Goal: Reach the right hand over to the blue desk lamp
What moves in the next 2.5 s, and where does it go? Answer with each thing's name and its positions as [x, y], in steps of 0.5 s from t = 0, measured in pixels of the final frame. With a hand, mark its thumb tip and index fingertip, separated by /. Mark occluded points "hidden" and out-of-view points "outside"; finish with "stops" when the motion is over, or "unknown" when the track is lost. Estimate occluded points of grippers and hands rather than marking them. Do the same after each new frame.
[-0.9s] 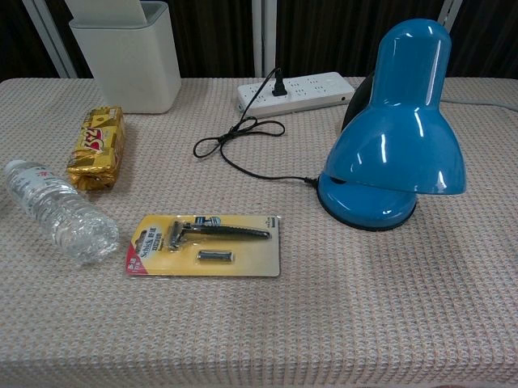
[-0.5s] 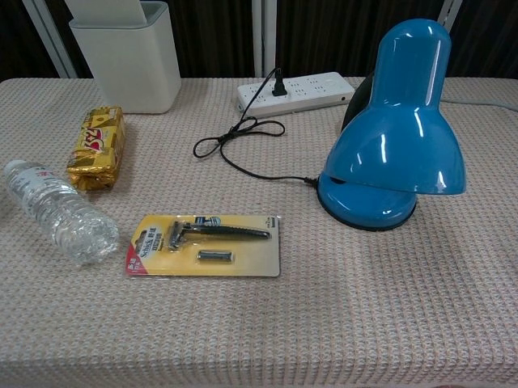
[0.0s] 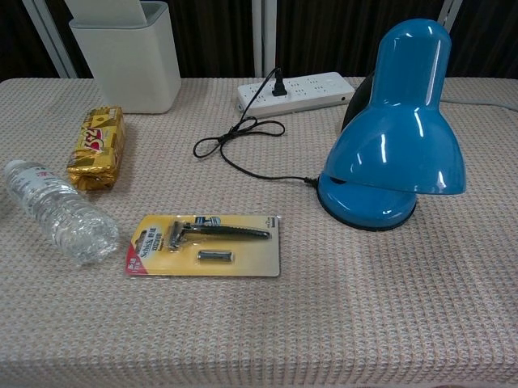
right robot hand: outside [500, 154]/[446, 131] [451, 183]/[407, 158] [435, 185]/[394, 170] [435, 184]/[393, 170] [439, 185]/[396, 175]

